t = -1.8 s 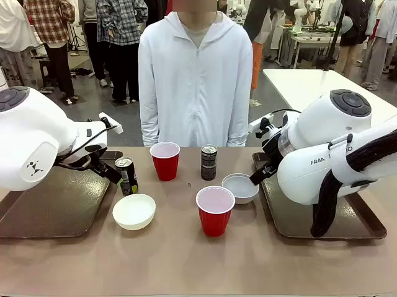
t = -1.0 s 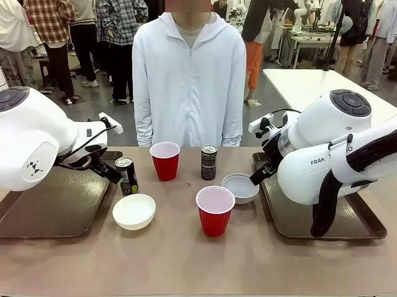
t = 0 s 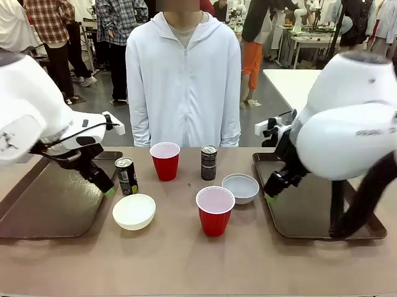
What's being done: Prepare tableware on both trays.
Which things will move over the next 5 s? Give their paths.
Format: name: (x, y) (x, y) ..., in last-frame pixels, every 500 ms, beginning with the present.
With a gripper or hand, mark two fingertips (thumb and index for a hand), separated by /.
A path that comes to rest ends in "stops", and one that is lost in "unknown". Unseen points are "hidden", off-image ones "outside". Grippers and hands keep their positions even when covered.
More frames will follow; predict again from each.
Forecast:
black soda can: (209, 163) (209, 163) (209, 163) (209, 163) (209, 163) (209, 163) (209, 163) (209, 163) (197, 114) (211, 115) (239, 124)
hand on the right: outside outside outside outside outside (208, 128)/(207, 137) (204, 140)/(218, 154) (198, 161)/(205, 166) (188, 116)/(192, 123) (202, 112)/(205, 117) (230, 119)/(235, 122)
robot's left gripper: (110, 194)/(91, 177) (102, 195)/(82, 179) (88, 159)/(77, 166) (48, 161)/(39, 178) (36, 161)/(26, 180) (37, 162)/(26, 181) (37, 162)/(26, 181) (38, 162)/(26, 181) (62, 161)/(38, 170) (104, 194)/(72, 190) (123, 192)/(94, 188)
robot's right gripper: (292, 185)/(269, 199) (305, 188)/(280, 201) (322, 190)/(301, 182) (368, 190)/(355, 168) (381, 197)/(371, 174) stops

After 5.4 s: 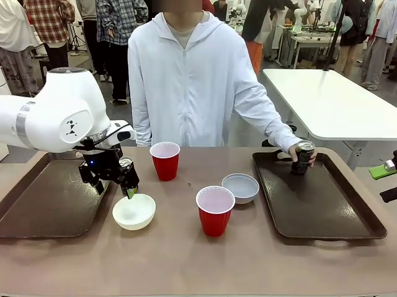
black soda can: (127, 176) (127, 176) (127, 176) (127, 176) (127, 176) (127, 176) (127, 176) (111, 166) (85, 153) (72, 161) (71, 164)
white bowl: (134, 212) (133, 211) (133, 209) (133, 206) (131, 204) (108, 192) (66, 164) (51, 159) (43, 179) (11, 212) (31, 203)
hand on the left: outside outside outside outside outside (149, 127)/(145, 134) (139, 156)/(125, 162) (121, 160)/(103, 164) (94, 149)/(76, 151) (81, 157)/(59, 160) outside
robot's left gripper: (130, 197)/(103, 193) (123, 205)/(114, 203) (119, 205)/(115, 204) (120, 203)/(119, 203) (118, 202)/(117, 202) (94, 188)/(92, 188) (46, 163)/(45, 163) (27, 152)/(26, 152) (30, 176)/(29, 176) outside (4, 199)/(3, 199)

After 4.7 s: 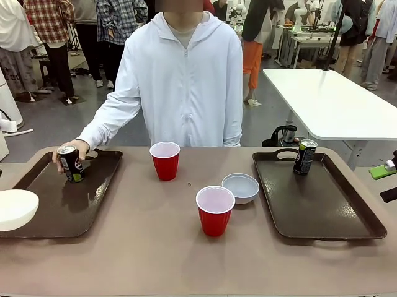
white bowl: (11, 210) (45, 199) (61, 196) (65, 199) (68, 201) stops
hand on the right: outside outside outside outside outside outside outside outside (204, 124)/(201, 136) (181, 142)/(182, 157) (165, 153)/(167, 161)
robot's left gripper: outside (26, 194)/(25, 194) (50, 196)/(49, 196) (63, 196)/(36, 197) (61, 192)/(39, 192) (48, 184)/(19, 180) (45, 184)/(15, 181) (24, 165)/(9, 169) outside outside outside
robot's right gripper: (383, 198)/(372, 175) (383, 198)/(372, 175) (383, 198)/(372, 175) (383, 198)/(372, 175) (383, 198)/(372, 175) (383, 198)/(372, 175) (383, 198)/(372, 175) (383, 186)/(368, 165) (354, 163)/(324, 147) (319, 152)/(285, 145) (316, 156)/(282, 154)

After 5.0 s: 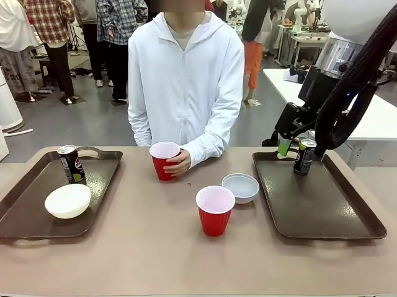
red plastic cup: (165, 161) (176, 134) (181, 101) (221, 123) (269, 160) (284, 169) stops
hand on the right: (165, 153)/(167, 161) (174, 134)/(179, 148) (172, 107)/(179, 117) (217, 122)/(227, 130) (259, 153)/(279, 155) (263, 143)/(279, 140) outside outside outside outside outside
robot's right gripper: (316, 156)/(282, 154) (309, 161)/(276, 159) (283, 158)/(254, 160) (281, 168)/(254, 171) (330, 196)/(293, 200) (334, 198)/(296, 201) (309, 190)/(275, 192) (303, 189)/(269, 190) (304, 188)/(270, 190) (296, 189)/(262, 189) (280, 189)/(249, 189)

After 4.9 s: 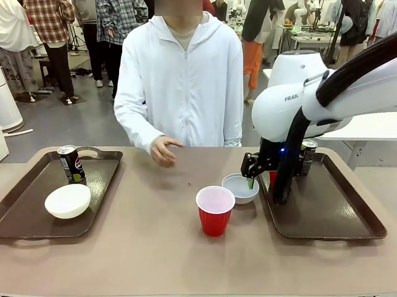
red plastic cup: (215, 210) (218, 210) (198, 161) (172, 69) (131, 103) (111, 134) (94, 159) stops
grey-blue bowl: (240, 189) (240, 189) (240, 189) (240, 189) (240, 189) (240, 189) (240, 189) (240, 189) (237, 188) (231, 182) (257, 186)
hand on the left: (184, 146)/(175, 158) (218, 193)/(203, 212) (194, 148)/(186, 171) (170, 69)/(170, 78) (127, 96)/(120, 111) (120, 125)/(101, 128) (114, 149)/(85, 142) outside outside outside outside
robot's right gripper: (282, 188)/(251, 187) (309, 192)/(280, 200) (334, 193)/(305, 203) (314, 189)/(281, 193) (285, 187)/(252, 185) (273, 185)/(243, 181) (265, 187)/(241, 183) (258, 189)/(248, 187) (253, 190)/(253, 190) (251, 188)/(250, 188) (266, 173)/(265, 173)

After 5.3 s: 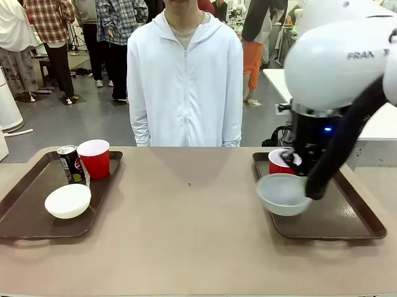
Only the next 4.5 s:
grey-blue bowl: (285, 194) (306, 194) (328, 193) (330, 200) (320, 212) stops
robot's right gripper: (311, 187)/(310, 188) (362, 191)/(361, 191) (361, 190)/(360, 190) (348, 189)/(347, 189) (339, 207)/(339, 207) (352, 201)/(324, 203) (365, 186)/(339, 188) (383, 174)/(347, 176) (382, 176)/(346, 179) (382, 176)/(345, 178)

